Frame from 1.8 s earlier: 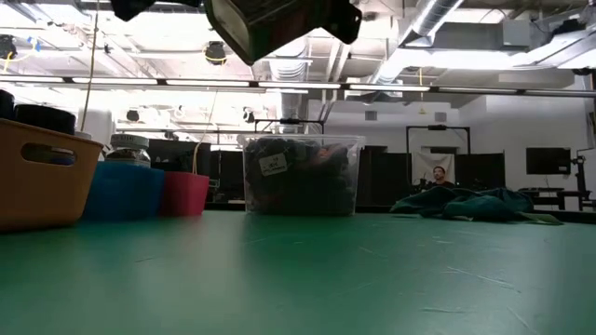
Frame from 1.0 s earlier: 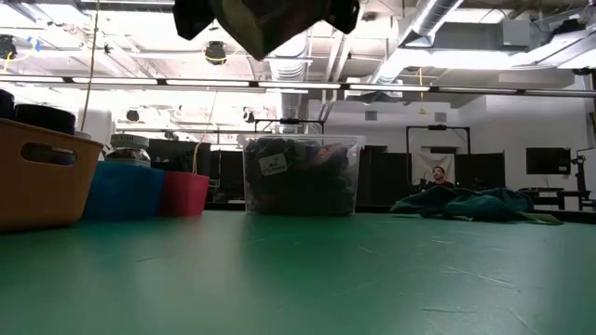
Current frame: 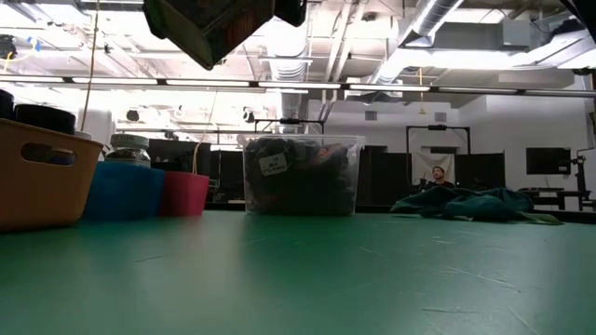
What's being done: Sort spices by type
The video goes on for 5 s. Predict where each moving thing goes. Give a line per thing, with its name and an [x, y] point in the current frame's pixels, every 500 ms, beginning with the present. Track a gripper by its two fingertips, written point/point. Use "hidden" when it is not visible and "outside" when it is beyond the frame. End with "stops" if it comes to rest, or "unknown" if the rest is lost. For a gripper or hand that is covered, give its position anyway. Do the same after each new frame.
dark green and red spice tin: [212, 15] [201, 12] [191, 9] [153, 14] hidden hidden hidden hidden hidden hidden hidden
robot's left gripper: [225, 17]/outside [210, 35]/outside [208, 21]/outside [168, 31]/outside outside outside outside outside outside outside outside
robot's right gripper: outside/[233, 21] outside/[228, 16] outside/[224, 15] outside/[252, 5] outside/[301, 9] outside outside outside outside outside outside

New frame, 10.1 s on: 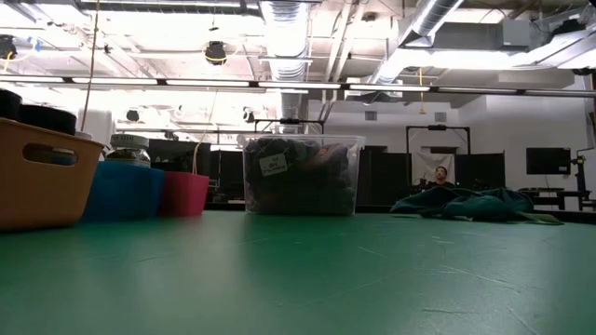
robot's left gripper: outside outside outside outside outside outside outside [136, 21]/outside [190, 56]/[188, 33] [190, 56]/[190, 33] [168, 65]/[164, 40]
robot's right gripper: outside outside outside outside outside outside outside outside outside/[316, 40] [351, 16]/[355, 53] [394, 15]/[395, 54]

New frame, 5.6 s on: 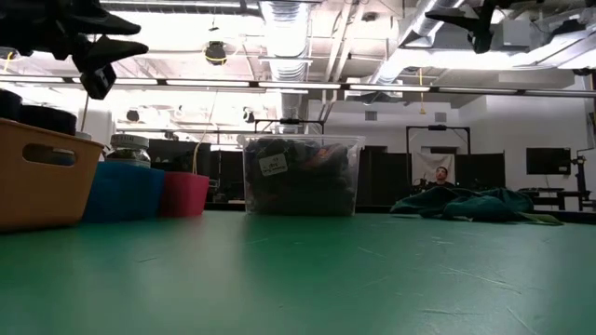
robot's left gripper: [146, 49]/[141, 34] [132, 49]/[131, 47] [138, 76]/[138, 75] [142, 51]/[142, 51] [143, 46]/[143, 46] [141, 66]/[141, 65] [123, 116]/[122, 116] [118, 126]/[118, 126] stops
robot's right gripper: outside/[421, 17] [441, 0]/[437, 40] [463, 9]/[454, 49] [463, 47]/[457, 70] [460, 67]/[458, 74] [458, 98]/[457, 103] [458, 108]/[457, 112] stops

